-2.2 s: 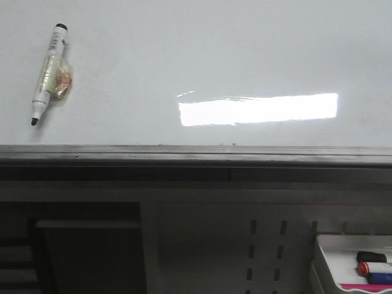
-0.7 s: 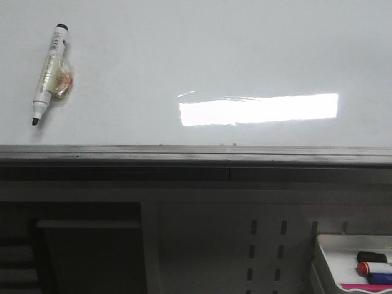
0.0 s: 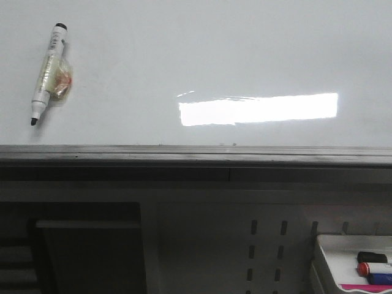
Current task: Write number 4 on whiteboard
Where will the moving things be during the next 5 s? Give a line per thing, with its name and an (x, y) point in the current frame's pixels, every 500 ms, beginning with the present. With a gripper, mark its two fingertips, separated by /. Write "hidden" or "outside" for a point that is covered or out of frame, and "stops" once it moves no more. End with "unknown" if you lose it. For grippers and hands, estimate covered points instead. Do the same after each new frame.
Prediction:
white marker with taped red magnet: (51, 74) (51, 74) (51, 74) (53, 74) (65, 73) (100, 66) (137, 60) (151, 55) (168, 41) (180, 51) (192, 69)
robot's left gripper: outside outside outside (21, 95)/(49, 98) (55, 101)/(63, 102) (91, 80)/(95, 88) (113, 96)/(115, 108) (116, 87)/(119, 108) (24, 16)/(42, 46) (12, 25)/(31, 51) (11, 27)/(30, 53)
robot's right gripper: outside outside outside outside outside (375, 54)/(385, 55) (203, 5)/(241, 11) (183, 20)/(195, 21) outside (192, 51)/(201, 50) (220, 9)/(229, 9)

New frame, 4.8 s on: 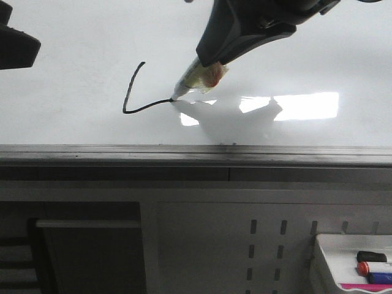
white marker with taped red magnet: (203, 67) (174, 70) (146, 68) (118, 66) (91, 64) (56, 81) (60, 97) stops
robot's left gripper: (11, 26)/(30, 52) (11, 27)/(30, 53) (91, 96)/(105, 125) (110, 118)/(114, 126) (83, 108)/(90, 109) (54, 119)/(63, 117) (45, 104)/(70, 97) outside outside stops
robot's right gripper: (235, 37)/(244, 37) (207, 41)/(216, 40) (167, 45)/(177, 44) (160, 41)/(171, 40) outside outside outside outside outside outside outside

